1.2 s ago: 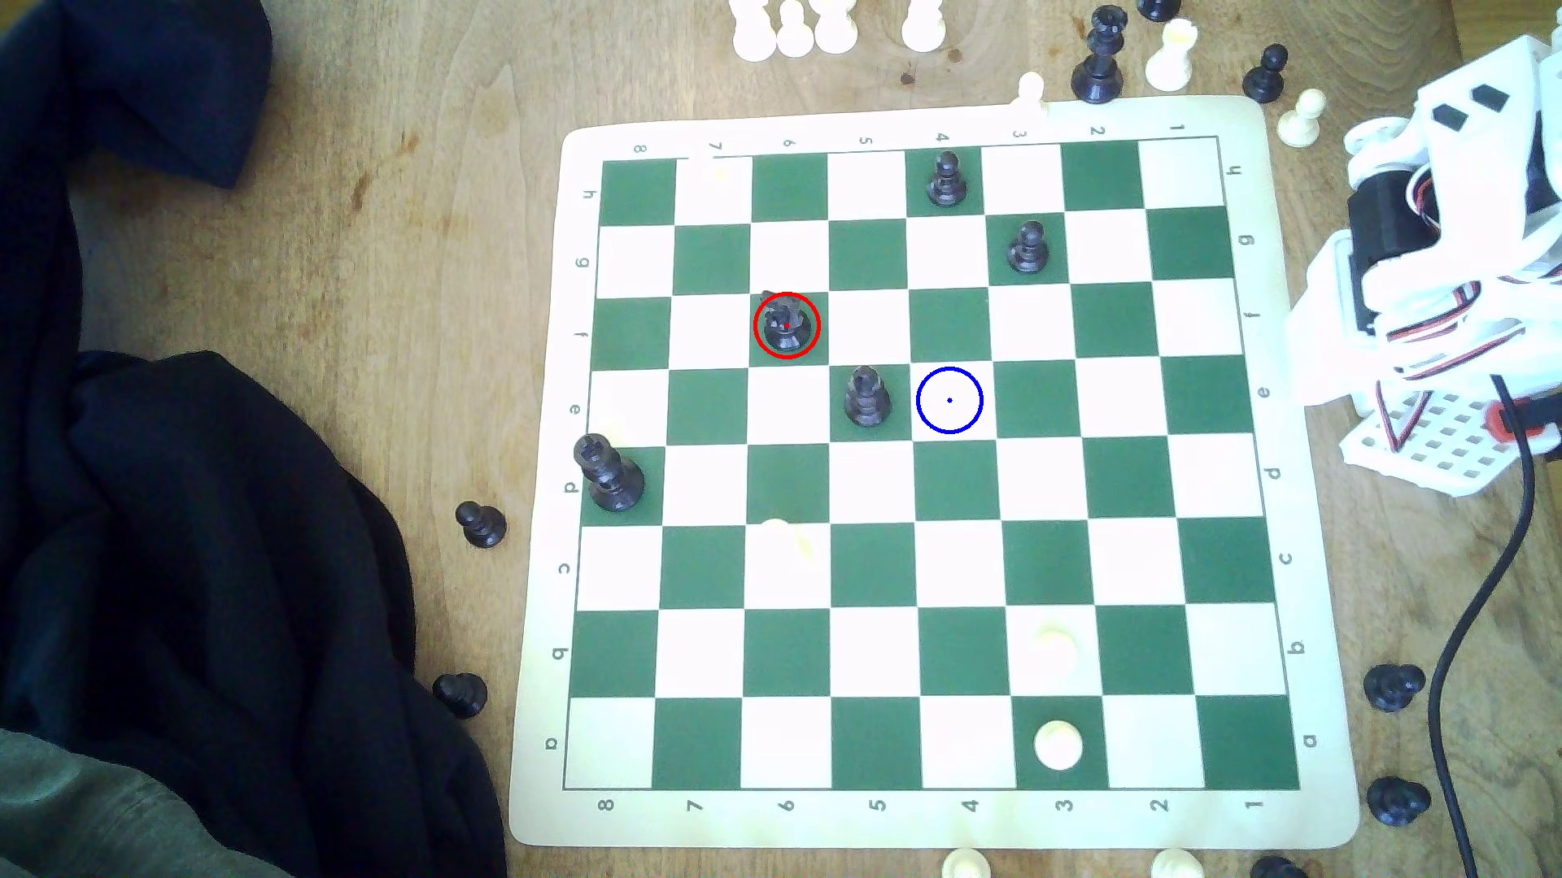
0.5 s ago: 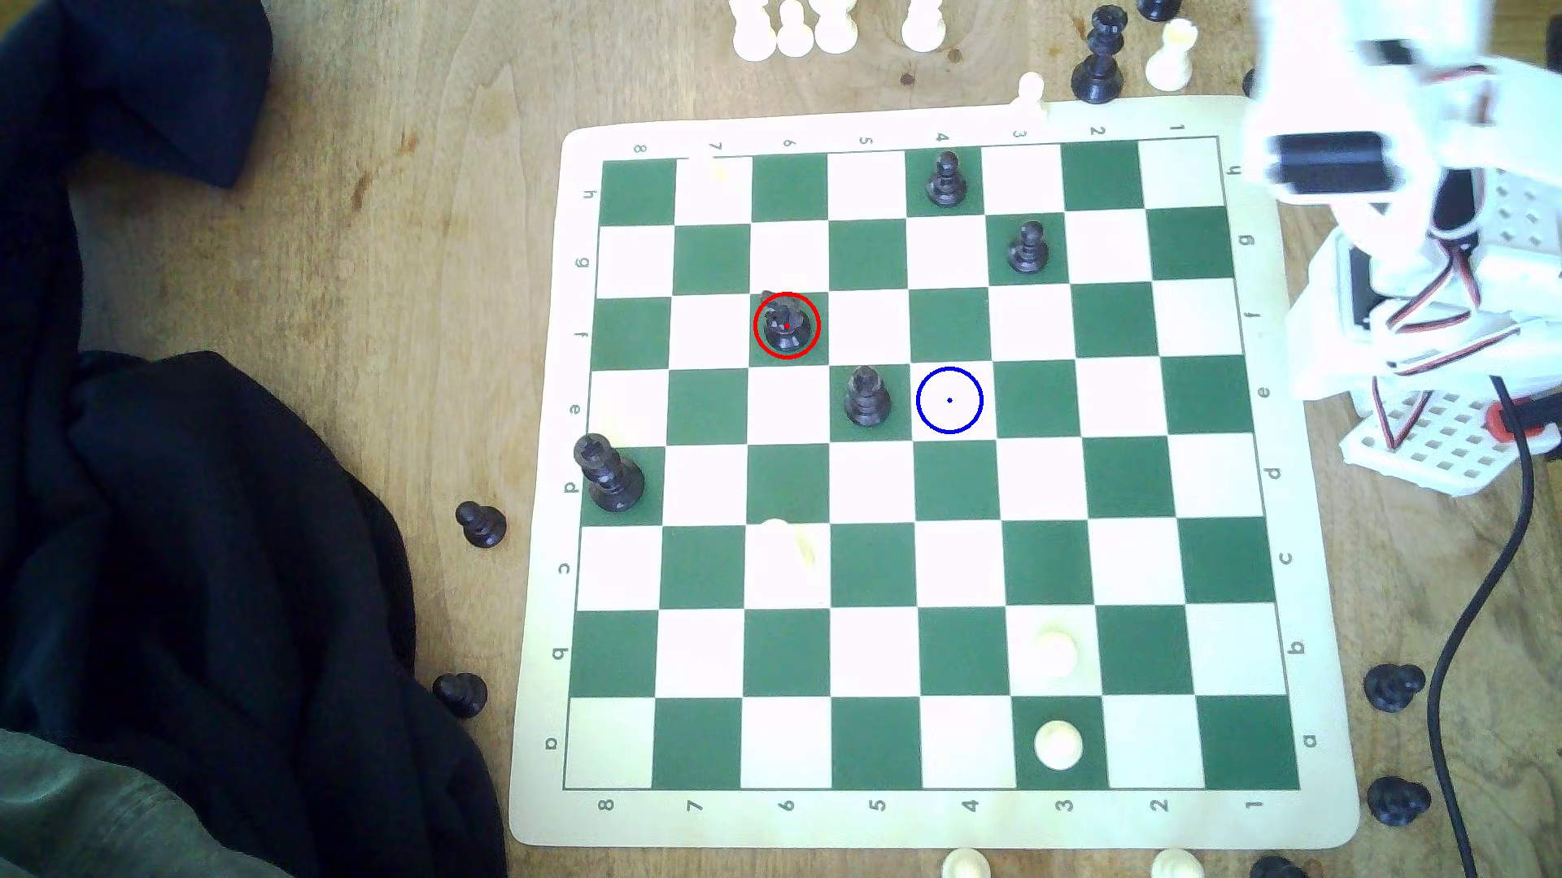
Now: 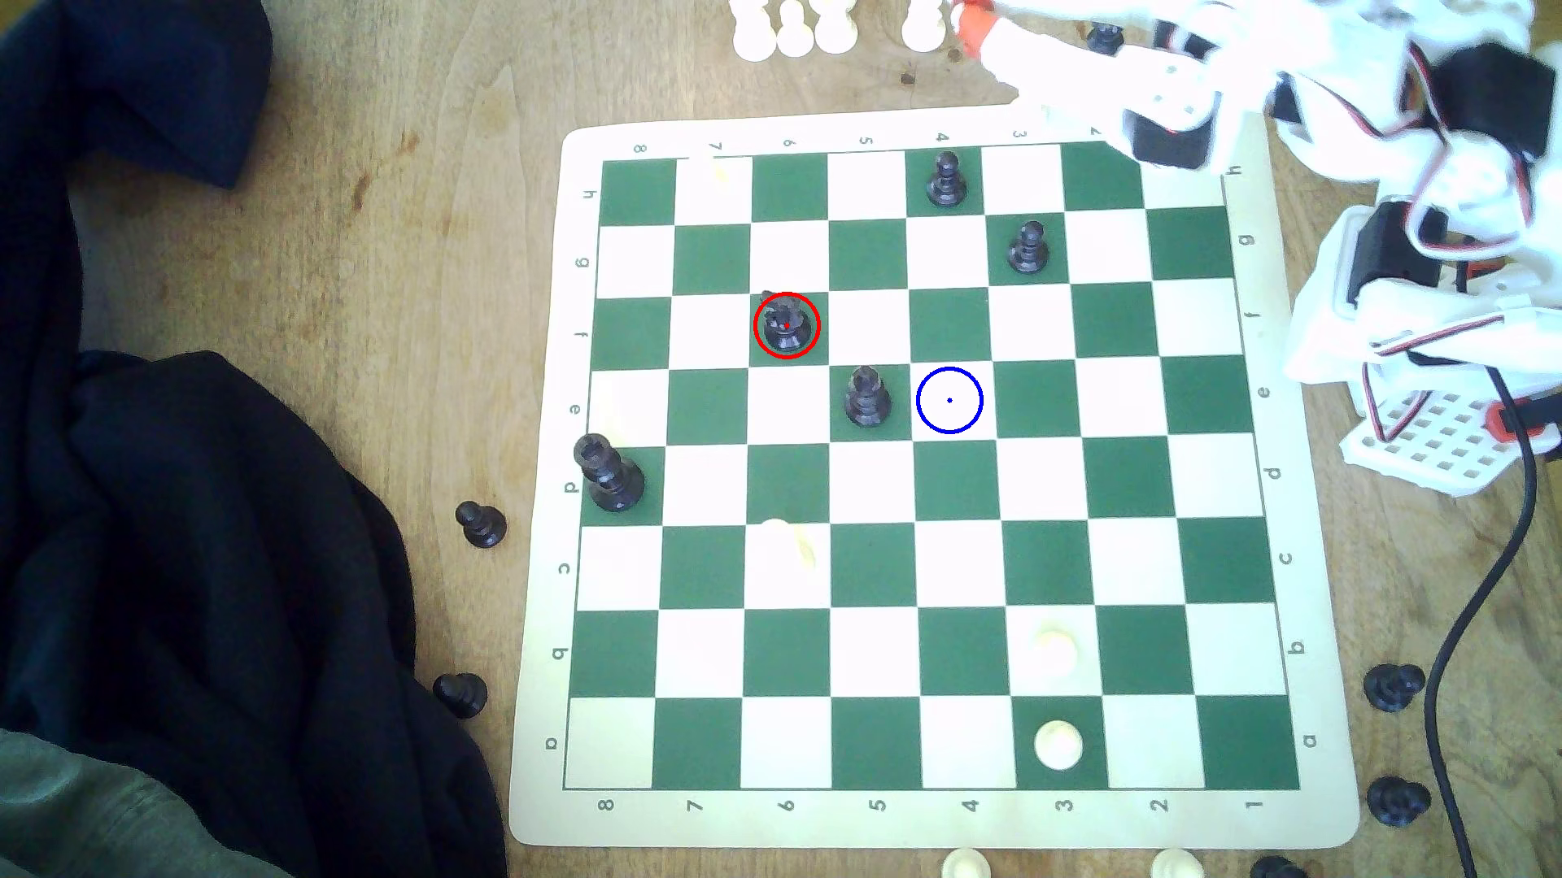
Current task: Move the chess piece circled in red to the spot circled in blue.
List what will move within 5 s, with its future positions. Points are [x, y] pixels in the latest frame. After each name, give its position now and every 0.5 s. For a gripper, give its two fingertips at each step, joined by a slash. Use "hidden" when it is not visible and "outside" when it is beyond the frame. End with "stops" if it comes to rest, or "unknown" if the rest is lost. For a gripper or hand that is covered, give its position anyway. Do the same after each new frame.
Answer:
black chess piece: [783, 322] [783, 322] [783, 322] [783, 322] [783, 322] [783, 322] [783, 322] [771, 295] [815, 292] [931, 350] [970, 396]
gripper: [930, 25]/[931, 26] [872, 185]/[894, 191] [810, 255]/[840, 262] [770, 266]/[800, 277] [750, 288]/[785, 298] [756, 296]/[791, 305] [757, 320]/[774, 324] [745, 312]/[751, 314] [745, 264]/[751, 266] [941, 347]/[947, 348] [955, 394]/[960, 394]

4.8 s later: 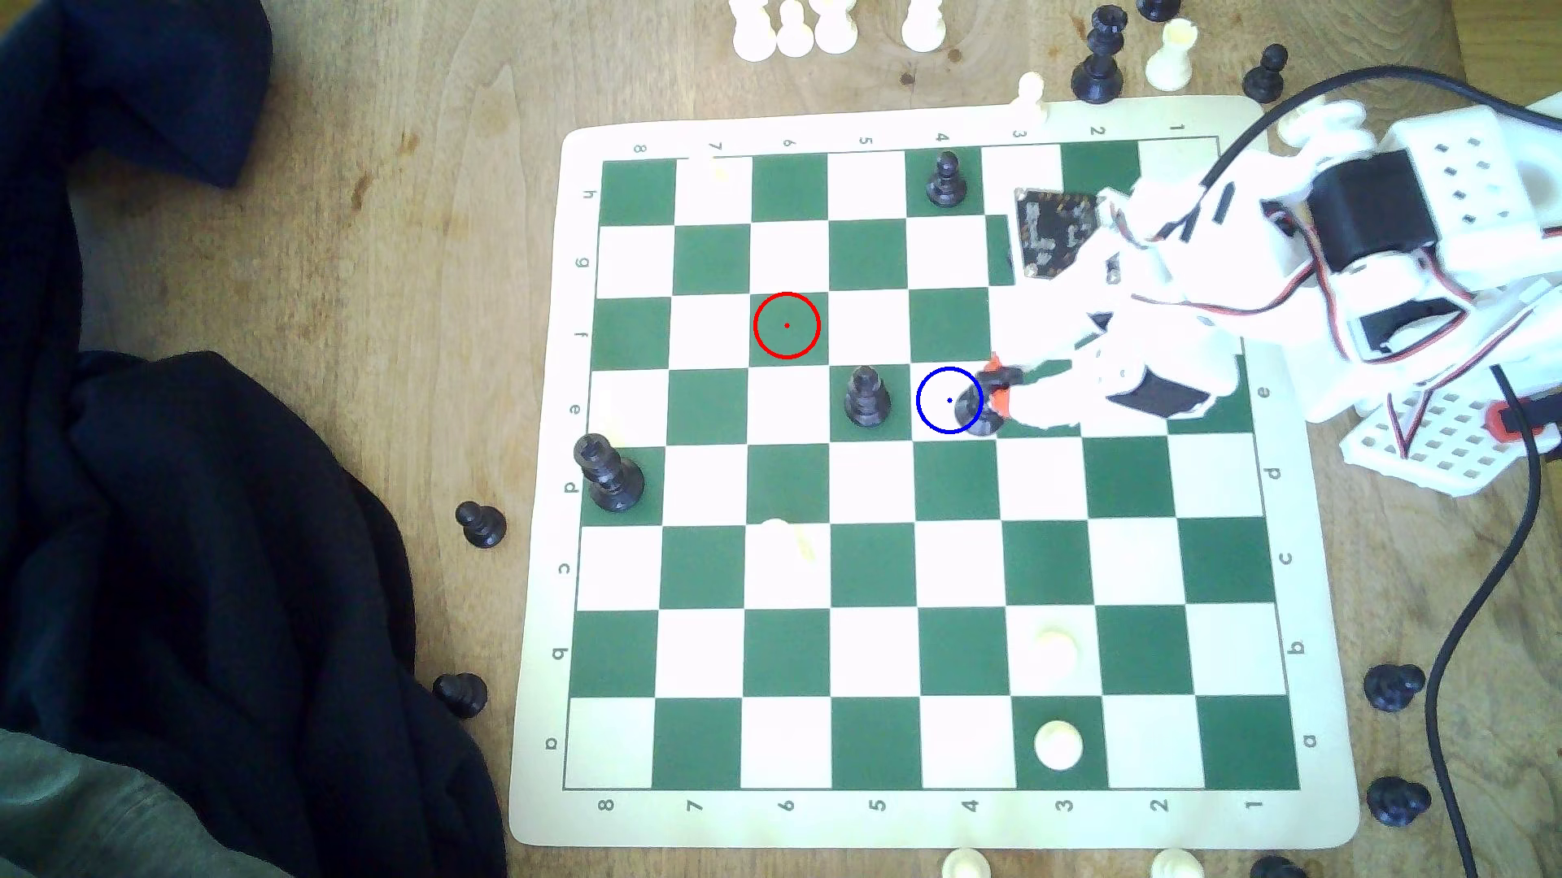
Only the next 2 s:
black chess piece: [984, 400] [956, 394] stops
gripper: [976, 400]/[981, 400] [937, 400]/[942, 401] [925, 402]/[931, 402] [937, 391]/[980, 394] [1027, 362]/[1071, 368]

